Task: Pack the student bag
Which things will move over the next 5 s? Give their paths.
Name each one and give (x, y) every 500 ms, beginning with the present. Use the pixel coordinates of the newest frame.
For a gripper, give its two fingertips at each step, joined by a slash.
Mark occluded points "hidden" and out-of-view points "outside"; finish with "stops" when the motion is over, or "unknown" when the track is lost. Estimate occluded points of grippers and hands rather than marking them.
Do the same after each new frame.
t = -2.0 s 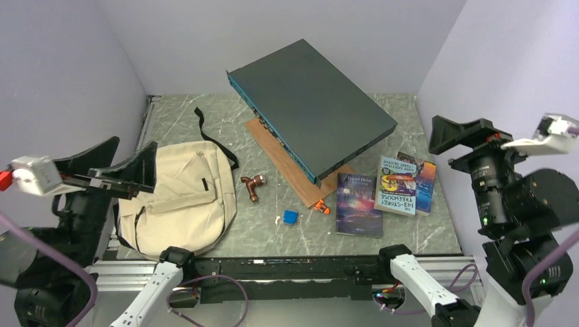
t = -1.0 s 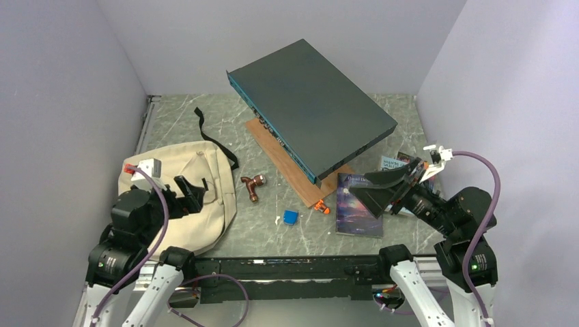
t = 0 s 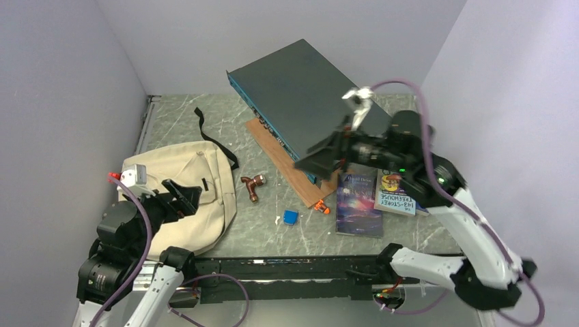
beige backpack: (178, 198) (178, 198) (178, 198) (178, 198) (178, 198) (183, 191) (187, 195) (191, 200) stops
robot's left gripper: (173, 192)/(199, 187) (123, 206)/(153, 198) (123, 212)/(154, 204) (131, 209)/(161, 202) (136, 208)/(166, 201) (151, 204)/(180, 199) (187, 200)/(213, 194) (203, 187)/(219, 182) (210, 183)/(219, 180) (213, 176)/(213, 176) (213, 176)/(213, 176)
robot's right gripper: (294, 163)/(306, 151) (212, 224)/(233, 196) (213, 240)/(220, 212) (216, 255)/(219, 227) (212, 248)/(214, 225) (220, 217)/(220, 217) (232, 219)/(232, 219) (234, 221)/(234, 221) (234, 221)/(234, 221) (233, 226)/(235, 219) (230, 223)/(240, 204)

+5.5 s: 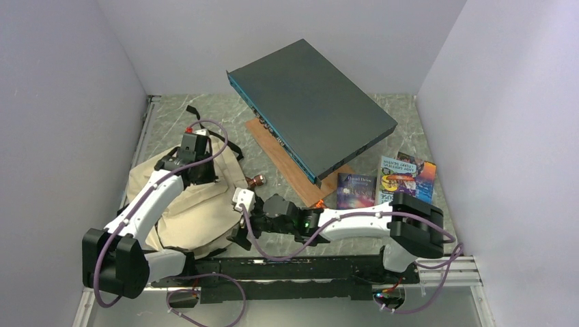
robot's left gripper: (212, 179)/(212, 179) (209, 178)/(209, 178) (210, 178)/(210, 178) (207, 179)/(207, 179) (163, 202)/(163, 202) (180, 188)/(205, 177) (201, 183)/(216, 179) (209, 180)/(209, 180) (163, 199)/(163, 199) (145, 214)/(163, 193) (167, 188)/(192, 176)
robot's right gripper: (228, 237)/(237, 209) (230, 206)/(240, 182) (220, 201)/(226, 180) (220, 184)/(220, 184) (230, 179)/(231, 179) (231, 180)/(231, 179) (230, 181)/(231, 180) (231, 180)/(231, 180) (229, 183)/(229, 183) (229, 187)/(230, 186) (233, 205)/(251, 187)

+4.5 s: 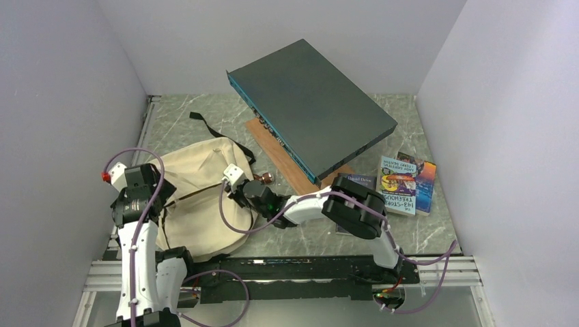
robot's left gripper: (144, 214)/(164, 192) (170, 187)/(194, 176) (179, 184)/(203, 176) (180, 182)/(204, 175) (182, 182)/(206, 175) (186, 182)/(210, 176) (194, 191)/(220, 191) (198, 199)/(211, 200) (205, 189)/(205, 189) (205, 187)/(205, 187) (215, 188)/(223, 189)
robot's right gripper: (228, 189)/(232, 186) (235, 205)/(255, 188) (268, 222)/(292, 215) (278, 217)/(303, 217) (278, 215)/(298, 216) (285, 215)/(296, 215) (282, 216)/(293, 215) (273, 220)/(284, 216) (262, 220)/(273, 214) (252, 215)/(262, 209) (252, 208)/(262, 202)

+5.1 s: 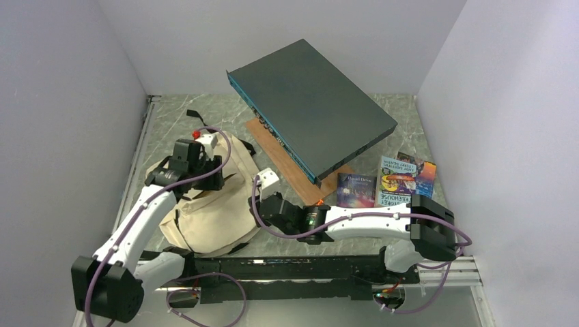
small blue block: hidden (255, 206) (257, 207) (250, 209) (237, 210) (226, 199) (219, 189) (215, 184) hidden hidden hidden
robot's left gripper: (209, 182)/(223, 183) (198, 175)/(220, 181) (201, 174)/(222, 186) (207, 173)/(215, 179) (210, 174)/(210, 174) (211, 175)/(211, 175) (208, 174)/(208, 174) (204, 171)/(204, 171) (212, 175)/(212, 175) stops
robot's right gripper: (252, 209)/(263, 202) (254, 211)/(264, 204) (256, 211)/(266, 204) (254, 213)/(264, 206) (239, 217)/(248, 209) (222, 203)/(230, 194) (212, 187)/(221, 178) (208, 182)/(217, 174) (219, 184)/(227, 177) (212, 181)/(220, 174) (204, 181)/(212, 172)

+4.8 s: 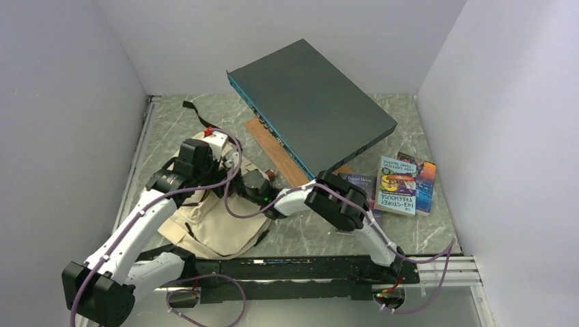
small orange toy: hidden hidden hidden (322, 207) (322, 207) (322, 207) (322, 207) (322, 207) (319, 207) (316, 208) (283, 225)
robot's right gripper: (207, 182)/(214, 174) (212, 189)/(226, 173) (222, 185)/(224, 183) (209, 181)/(209, 180) (239, 198)/(244, 193) (283, 225)/(293, 216) (311, 213)/(329, 209) (314, 211)/(330, 208) (315, 211)/(324, 209) (316, 213)/(317, 213) (281, 232)/(283, 230)

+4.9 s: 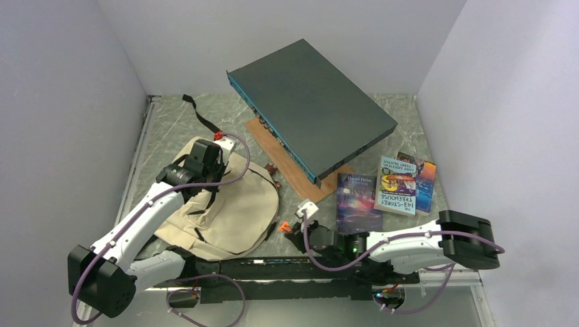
small orange toy: (287, 228) (257, 207) (227, 187) (220, 182) (218, 182) hidden hidden hidden hidden hidden hidden
robot's left gripper: (215, 181)/(215, 181) (212, 180)/(212, 180) (210, 179)/(210, 179) (199, 175)/(199, 175) (199, 176)/(199, 176) (205, 177)/(205, 177) (206, 175)/(206, 175) (209, 176)/(209, 176) (196, 170)/(217, 175) (144, 172)/(176, 165) (137, 175)/(168, 165)
robot's right gripper: (288, 232)/(290, 230) (230, 213)/(233, 210) (220, 191)/(222, 188) (202, 175)/(205, 172) (205, 179)/(208, 176) (215, 185)/(218, 182) (203, 180)/(214, 168) (229, 199)/(242, 186) (232, 233)/(240, 213) (198, 227)/(202, 204) (199, 224)/(202, 204)

